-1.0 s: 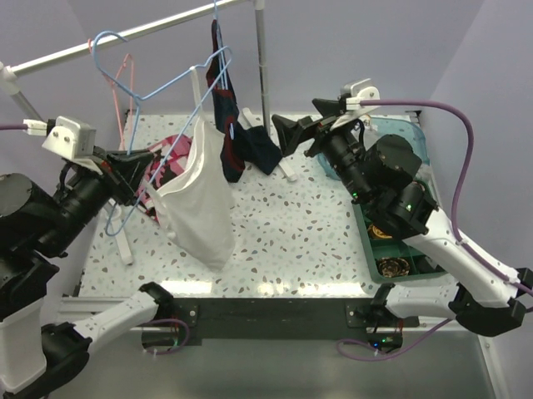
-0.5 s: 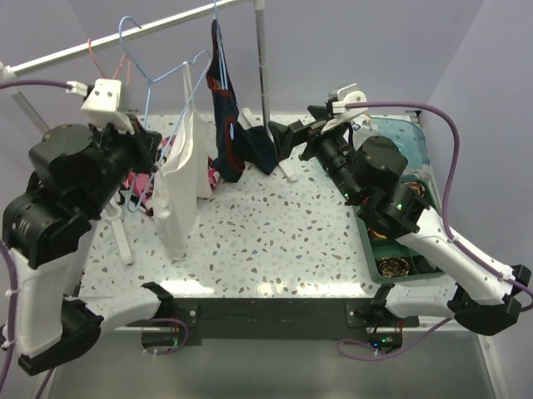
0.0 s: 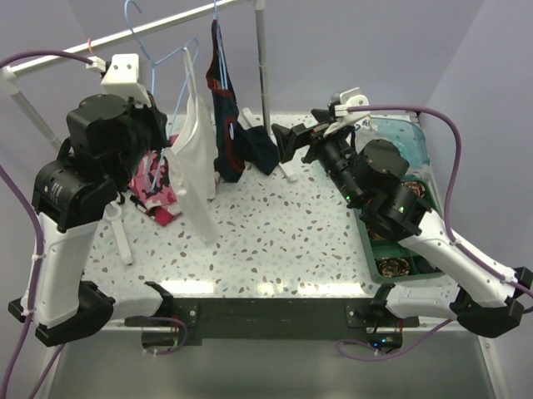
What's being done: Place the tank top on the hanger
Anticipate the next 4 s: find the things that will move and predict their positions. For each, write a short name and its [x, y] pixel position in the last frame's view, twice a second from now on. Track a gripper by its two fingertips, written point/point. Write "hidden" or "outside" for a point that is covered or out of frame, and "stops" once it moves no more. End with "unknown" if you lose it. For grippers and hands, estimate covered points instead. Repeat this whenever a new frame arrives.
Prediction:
white tank top: [193, 155] [196, 150] [198, 153] [198, 145] [201, 148] stops
light blue wire hanger: [165, 93] [168, 87] [180, 87] [177, 77] [186, 82] stops
robot's left gripper: [164, 115]/[164, 115] [167, 107]/[168, 107] [178, 107]/[179, 107] [175, 89]/[175, 89] [183, 100]/[183, 100] [181, 103]/[189, 103] [163, 103]/[185, 104] [189, 125]/[217, 141] [259, 202]/[280, 219]
robot's right gripper: [274, 123]/[312, 109] [274, 123]/[312, 109] [272, 128]/[309, 114] [266, 137]/[302, 123] [262, 145]/[296, 130] [261, 147]/[294, 132] [260, 151]/[293, 136] [272, 164]/[305, 150] [291, 192]/[322, 182]

